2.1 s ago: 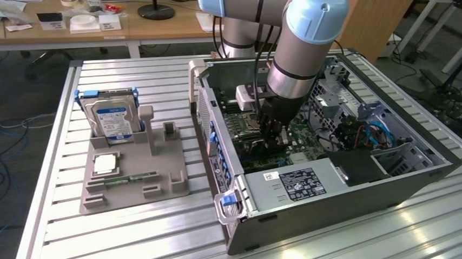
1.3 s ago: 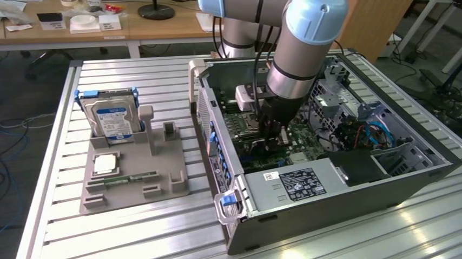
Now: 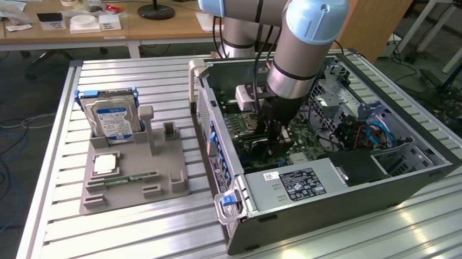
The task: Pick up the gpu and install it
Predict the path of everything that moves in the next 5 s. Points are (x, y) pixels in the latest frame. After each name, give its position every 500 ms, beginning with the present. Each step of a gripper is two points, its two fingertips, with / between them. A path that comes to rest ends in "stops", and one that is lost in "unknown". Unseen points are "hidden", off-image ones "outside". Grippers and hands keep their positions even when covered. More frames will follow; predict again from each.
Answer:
gripper: (259, 135)/(267, 155) (260, 133)/(268, 153) (260, 131)/(269, 151) (262, 125)/(271, 146) (263, 121)/(272, 142) (264, 116)/(274, 137) (266, 111)/(275, 132) stops

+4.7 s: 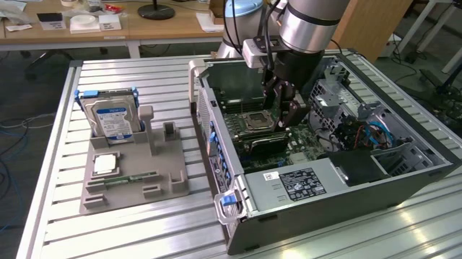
gripper: (266, 108)/(276, 129) (267, 111)/(275, 128) (268, 115)/(273, 125) (270, 118)/(271, 122) (271, 120)/(271, 120) (270, 120)/(271, 120) (270, 119)/(270, 119) (268, 122)/(268, 122) (267, 124)/(267, 124) stops

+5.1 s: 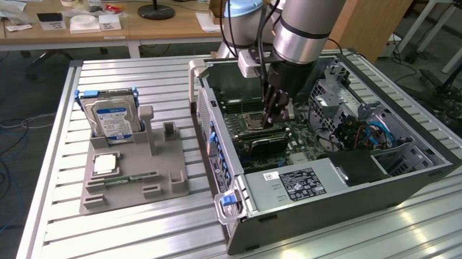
gripper: (266, 125)/(266, 125) (267, 126)/(267, 126) (266, 130)/(266, 130) (266, 130)/(266, 130) (266, 132)/(266, 133) stops

